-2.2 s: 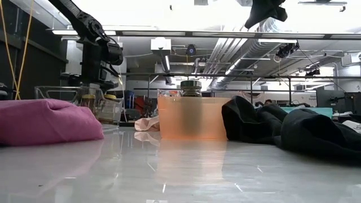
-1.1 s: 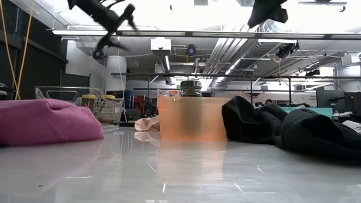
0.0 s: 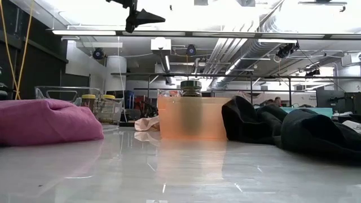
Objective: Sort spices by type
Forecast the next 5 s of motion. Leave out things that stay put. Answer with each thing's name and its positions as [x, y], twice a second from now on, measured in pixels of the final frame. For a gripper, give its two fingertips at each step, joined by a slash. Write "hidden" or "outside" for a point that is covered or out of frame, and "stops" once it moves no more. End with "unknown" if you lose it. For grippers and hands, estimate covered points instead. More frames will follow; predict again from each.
yellow-lidded spice jar: hidden hidden hidden hidden hidden hidden hidden hidden [225, 14] [197, 14] [188, 14]
robot's left gripper: [166, 19]/outside [166, 19]/outside [164, 22]/outside [164, 23]/[170, 1] [164, 24]/[170, 2] [164, 24]/[170, 2] [164, 22]/outside outside outside outside outside
robot's right gripper: outside outside outside outside outside outside outside outside [207, 18]/[209, 32] [187, 18]/[190, 31] [176, 16]/[180, 28]

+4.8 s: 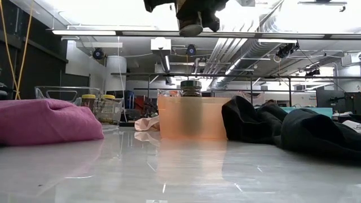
yellow-lidded spice jar: [189, 15] [186, 12] [183, 11] [130, 34] [86, 73] [90, 87] [94, 101] [95, 104] stops
robot's left gripper: outside outside outside [134, 28]/[139, 25] [82, 69]/[93, 67] [88, 92]/[99, 92] [88, 102]/[102, 104] [92, 103]/[110, 103] [90, 78]/[107, 76] [98, 80]/[98, 80] [97, 88]/[97, 88]
robot's right gripper: [179, 19]/[182, 31] [175, 15]/[178, 26] [171, 7]/[177, 25] [199, 17]/[210, 30] [202, 20]/[213, 31] stops

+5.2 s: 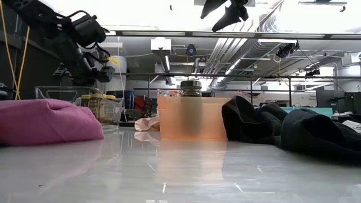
pink cloth: [50, 122] [50, 122] [50, 122] [50, 122] [50, 122] [50, 122] [50, 122] [51, 122] [59, 117] [67, 113] [67, 113]
brown spice packet: hidden hidden hidden hidden hidden hidden hidden hidden hidden [157, 23] [184, 41]
robot's left gripper: [96, 94]/[96, 94] [97, 93]/[97, 93] [100, 75]/[100, 75] [138, 49]/[138, 49] outside outside outside outside [0, 73]/outside [157, 31]/[157, 31] [186, 48]/[186, 48]
robot's right gripper: [201, 19]/[213, 32] [201, 19]/[214, 32] [202, 20]/[214, 32] [203, 24]/[216, 35] [207, 30]/[219, 39] [207, 31]/[218, 41] [209, 32]/[219, 41] [210, 33]/[220, 42] [225, 40]/[232, 51] [214, 27]/[224, 56] [198, 16]/[209, 47]

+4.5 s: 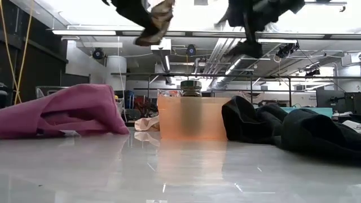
brown spice packet: [157, 23] [184, 41] [191, 45] [205, 51] [247, 77] hidden hidden hidden hidden hidden hidden
robot's left gripper: [157, 31]/[157, 31] [186, 48]/[186, 48] [192, 50]/[192, 50] [193, 46]/[192, 48] [145, 65]/[144, 66] [142, 11]/[142, 11] [133, 5]/[133, 5] [128, 15]/[128, 15] [124, 23]/[124, 23] [122, 27]/[122, 27] [123, 29]/[123, 29]
robot's right gripper: [214, 27]/[224, 56] [198, 16]/[209, 47] [192, 39]/[201, 58] [199, 47]/[199, 48] [258, 76]/[258, 76] [248, 99]/[248, 99] [241, 109]/[242, 110] [241, 108]/[244, 110] [254, 101]/[261, 102] [287, 100]/[289, 101] [325, 70]/[328, 76]

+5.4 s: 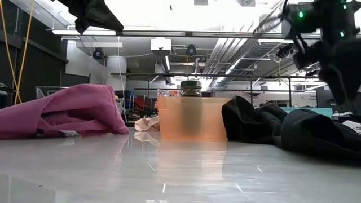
robot's left gripper: [123, 29]/[123, 29] [123, 29]/[123, 29] [123, 29]/[123, 29] [123, 29]/[123, 29] [123, 28]/[123, 28] [123, 27]/[123, 27] [124, 26]/[124, 26] outside [114, 16]/[114, 16] [104, 40]/[104, 40] [104, 43]/[104, 43]
robot's right gripper: [349, 99]/[340, 104] [339, 124]/[344, 120] [358, 143]/[349, 134] outside [264, 71]/[265, 72] [263, 110]/[267, 111] [253, 100]/[268, 104] [253, 50]/[261, 57] [258, 35]/[258, 36] [267, 21]/[267, 21] [267, 20]/[267, 20]

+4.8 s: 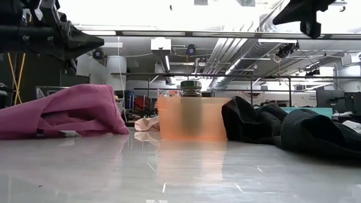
robot's left gripper: [104, 42]/[104, 42] [104, 43]/[104, 43] [104, 43]/[104, 43] [104, 43]/[104, 43] [104, 43]/[104, 43] [104, 43]/[104, 43] [99, 38]/[99, 38] [94, 30]/[94, 30] [94, 33]/[94, 33] [93, 35]/[93, 35] [88, 45]/[88, 45]
robot's right gripper: [273, 23]/[273, 23] outside [270, 47]/[270, 47] [281, 96]/[281, 96] [282, 107]/[282, 107] [281, 100]/[281, 100] [280, 54]/[280, 55] [281, 50]/[281, 50] [281, 53]/[281, 53] stops

